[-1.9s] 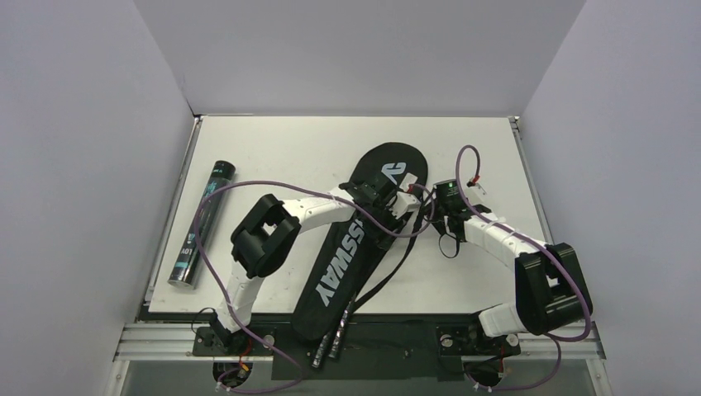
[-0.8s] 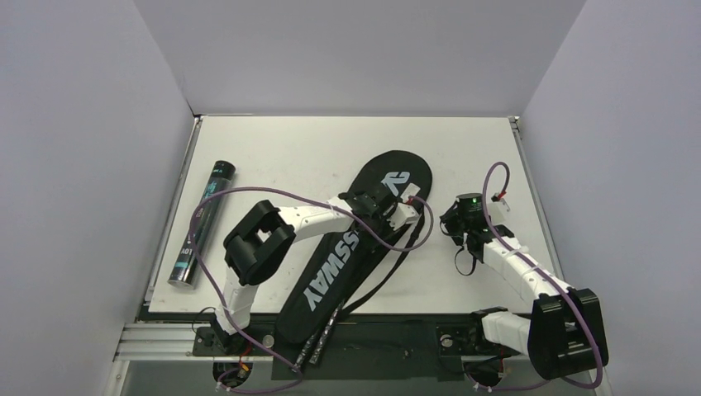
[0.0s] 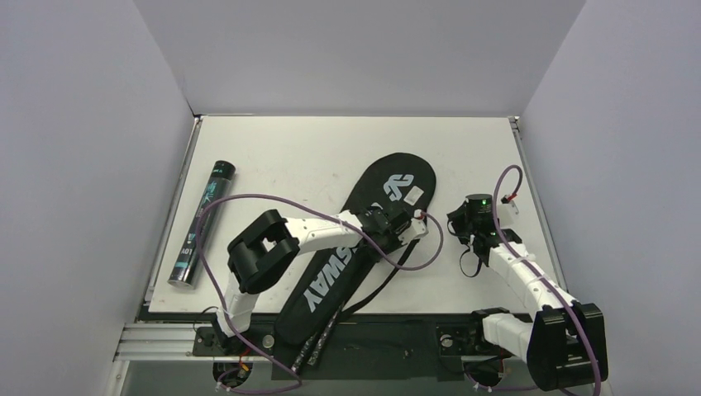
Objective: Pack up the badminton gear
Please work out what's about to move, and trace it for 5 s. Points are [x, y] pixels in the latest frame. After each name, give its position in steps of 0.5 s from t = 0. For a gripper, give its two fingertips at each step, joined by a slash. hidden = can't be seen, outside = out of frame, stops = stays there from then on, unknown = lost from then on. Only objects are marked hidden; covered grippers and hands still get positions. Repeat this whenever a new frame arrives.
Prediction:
black Crossway racket bag: [357, 245] [364, 240] [365, 224] [370, 226] [370, 226] [375, 222] stops
robot's left gripper: [378, 253]/[380, 258] [385, 247]/[385, 247] [372, 216]/[372, 216] [373, 220]/[373, 220] [373, 219]/[373, 219] [368, 209]/[368, 209] stops
robot's right gripper: [452, 218]/[456, 225] [457, 214]/[460, 222] [457, 212]/[461, 219] [453, 187]/[456, 195] [441, 183]/[444, 190] [440, 175]/[441, 180] [439, 164]/[438, 169] [437, 165]/[436, 169] [431, 169]/[431, 172] stops

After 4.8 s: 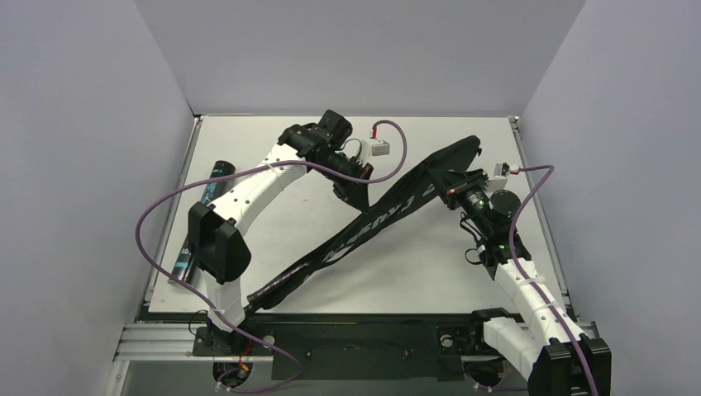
robot's right gripper: [429, 172]/[429, 172] [430, 174]/[430, 174] [416, 179]/[416, 179] [395, 192]/[395, 192] [376, 206]/[376, 206] [420, 175]/[422, 177] [399, 189]/[406, 193] [425, 176]/[429, 180] [417, 165]/[419, 169] [416, 168]/[417, 171] [417, 171]/[417, 171]

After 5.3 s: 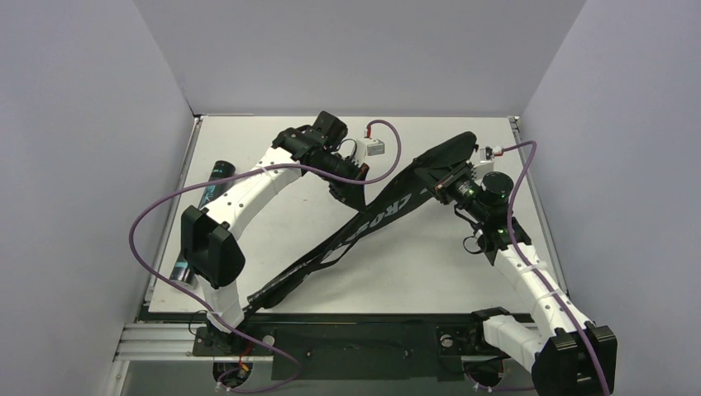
black Crossway racket bag: [375, 213] [371, 219] [369, 216] [370, 215] [353, 186] [342, 189] [344, 194] [346, 196] [344, 193] [348, 194] [363, 212]
robot's left gripper: [365, 210]/[365, 210] [364, 212]/[364, 212] [363, 210]/[363, 210] [363, 208]/[363, 208] [353, 168]/[353, 168] [350, 162]/[350, 162] [349, 170]/[349, 170] [348, 172]/[348, 172] [346, 171]/[346, 171] [341, 171]/[344, 170] [293, 135]/[303, 138]
robot's right gripper: [415, 172]/[415, 172] [395, 189]/[395, 189] [369, 209]/[369, 209] [380, 205]/[383, 208] [403, 189]/[411, 194] [363, 206]/[376, 208] [331, 201]/[345, 201] [329, 207]/[345, 204] [328, 210]/[344, 206] [346, 207]/[346, 207] [376, 221]/[376, 221]

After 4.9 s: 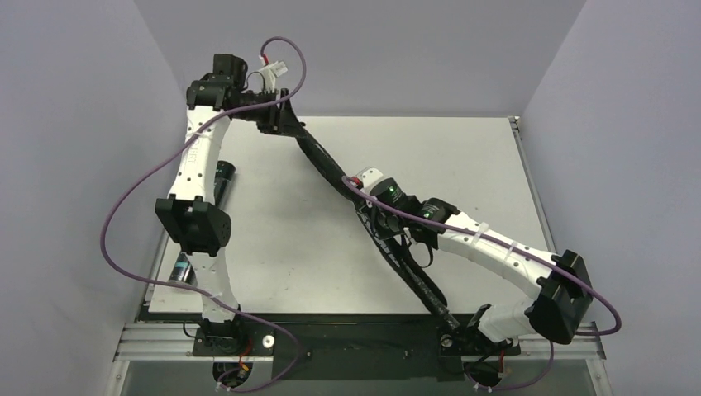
black Crossway racket bag: [361, 210] [370, 224] [368, 224] [370, 226] [370, 228] [364, 229] [353, 212] [344, 208] [341, 202] stops
robot's left gripper: [297, 134]/[307, 135] [307, 182]/[307, 206] [312, 179]/[302, 207] [322, 167]/[315, 195] [321, 181]/[321, 181] [318, 178]/[318, 178] [301, 191]/[301, 191] [305, 199]/[305, 199] [315, 181]/[315, 181] stops
robot's right gripper: [374, 223]/[374, 223] [372, 226]/[372, 226] [375, 231]/[375, 231] [375, 234]/[375, 234] [373, 235]/[373, 235] [370, 235]/[370, 235] [374, 214]/[376, 213] [381, 189]/[392, 185] [344, 200]/[352, 199] [331, 198]/[337, 199] [319, 187]/[322, 190]

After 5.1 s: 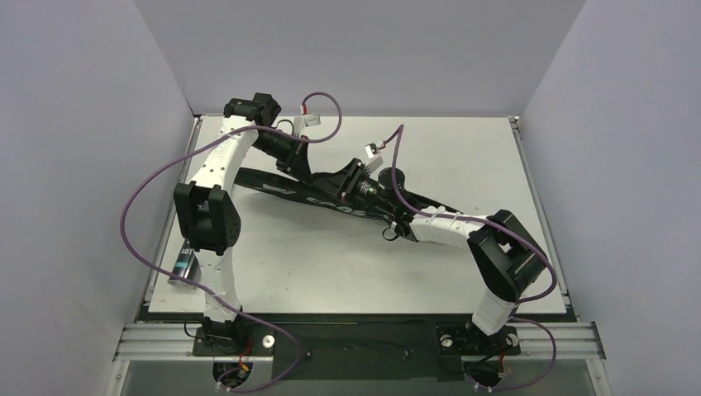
robot's right gripper: [318, 184]/[321, 185] [319, 188]/[321, 189] [321, 195]/[326, 198] [319, 192]/[322, 194] [318, 190]/[319, 191] [318, 190]/[318, 190] [340, 197]/[340, 197] [373, 206]/[373, 206] [378, 207]/[386, 210] [362, 201]/[382, 191] [356, 209]/[375, 190]

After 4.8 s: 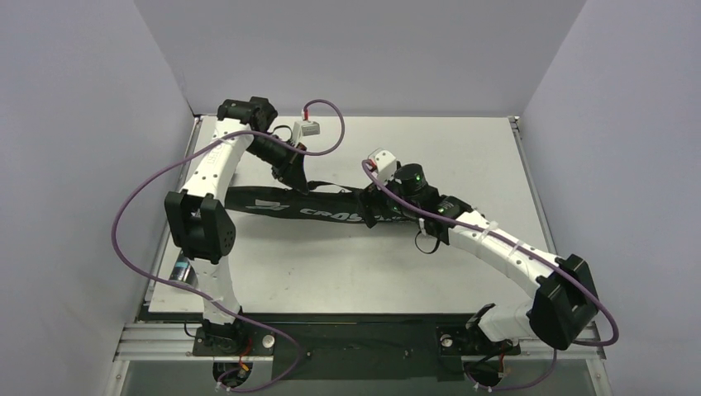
black Crossway racket bag: [336, 206] [335, 207] [335, 208] [334, 208] [334, 208] [333, 211] [332, 214] [340, 222] [344, 223] [345, 221] [338, 224]
robot's left gripper: [308, 192]/[308, 192] [307, 194]/[307, 194] [307, 195]/[307, 195] [305, 197]/[305, 197] [305, 197]/[305, 197] [305, 200]/[305, 200] [305, 203]/[305, 203] [321, 215]/[324, 229] [318, 203]/[324, 225] [316, 207]/[318, 220] [317, 211]/[319, 219]
robot's right gripper: [359, 209]/[381, 190] [357, 211]/[372, 189] [358, 211]/[368, 193] [361, 189]/[370, 178] [358, 196]/[372, 179] [345, 211]/[356, 190] [345, 209]/[345, 209] [346, 216]/[346, 216] [344, 219]/[344, 219] [342, 211]/[342, 211] [342, 213]/[343, 211]

